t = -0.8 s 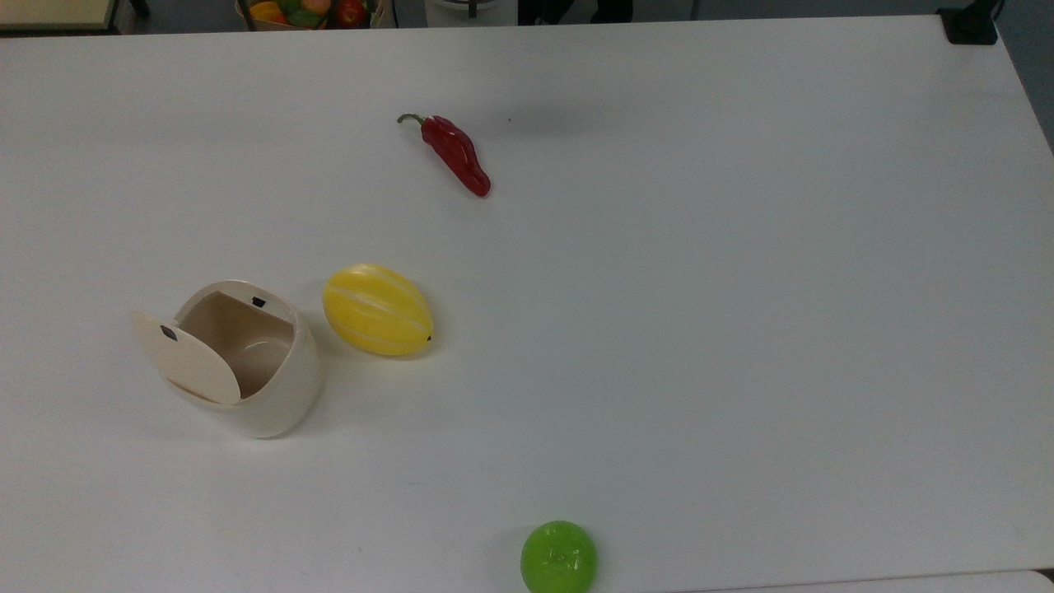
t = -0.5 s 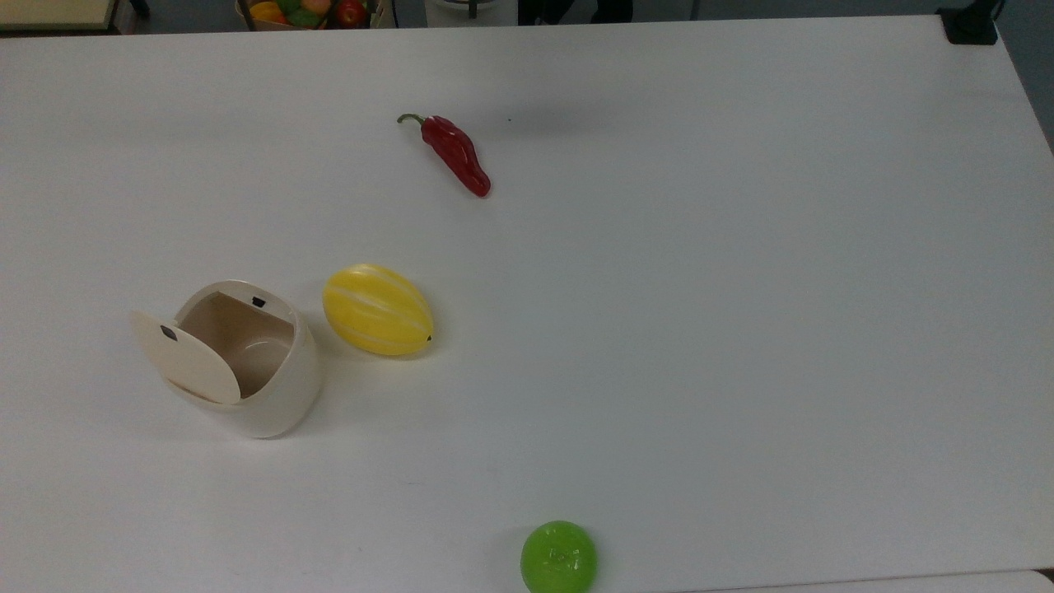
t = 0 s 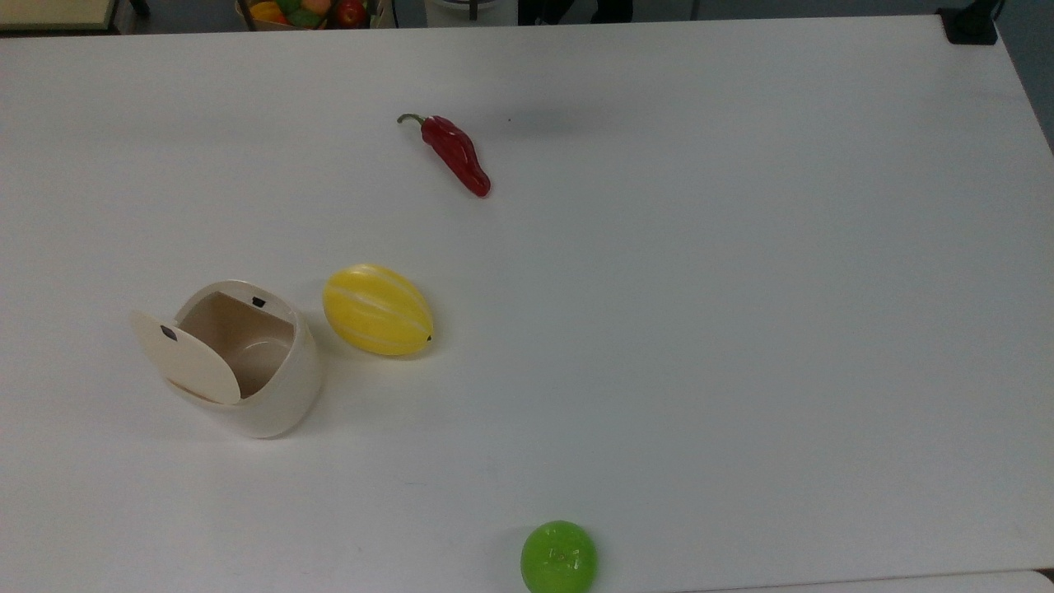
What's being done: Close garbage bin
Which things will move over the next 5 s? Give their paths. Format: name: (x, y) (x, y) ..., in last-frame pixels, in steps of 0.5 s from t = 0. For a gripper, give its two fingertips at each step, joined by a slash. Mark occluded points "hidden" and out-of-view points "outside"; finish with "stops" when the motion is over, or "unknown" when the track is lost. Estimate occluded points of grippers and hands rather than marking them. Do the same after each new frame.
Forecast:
cream garbage bin lid: (188, 359) (188, 359) (188, 359) (188, 359) (188, 359) (188, 359) (188, 359) (188, 359) (192, 357) (204, 346) (219, 340)
gripper: (378, 11)/(469, 16) (379, 16)/(470, 20) (407, 29)/(444, 30) (420, 38)/(421, 38) (330, 109)/(331, 109) (201, 190)/(202, 190) (115, 253)/(116, 254) (113, 324)/(113, 325) (136, 347)/(137, 348) (192, 330)/(193, 330) (232, 309)/(232, 310)

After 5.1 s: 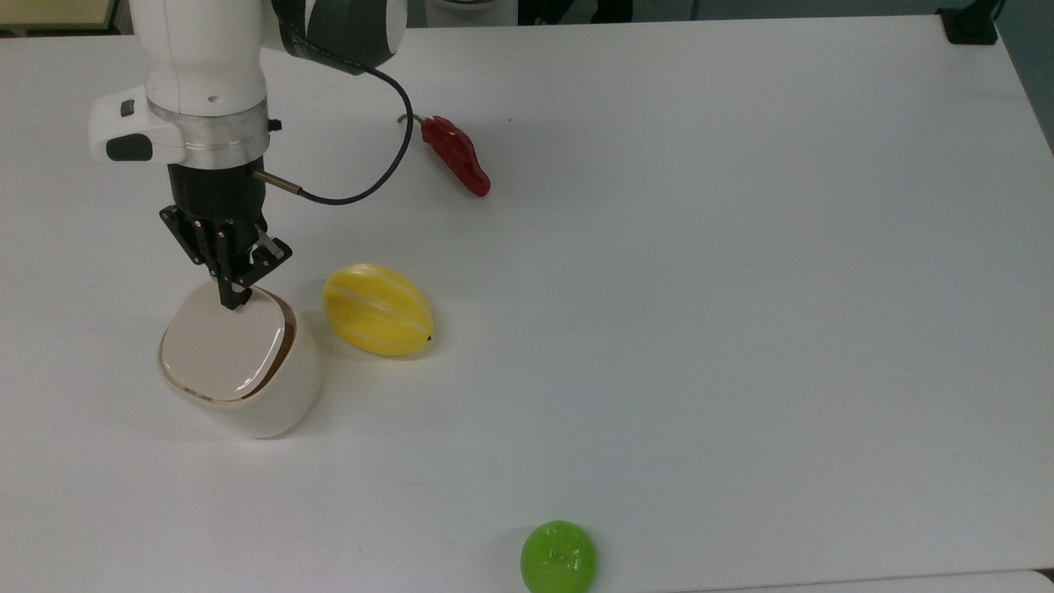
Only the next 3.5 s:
gripper: (234, 306)/(235, 306) (242, 307)/(242, 307) (246, 310)/(247, 310) (246, 310)/(247, 310) (244, 307)/(245, 307) (300, 237)/(300, 237) (431, 104)/(432, 104) (432, 34)/(444, 35)

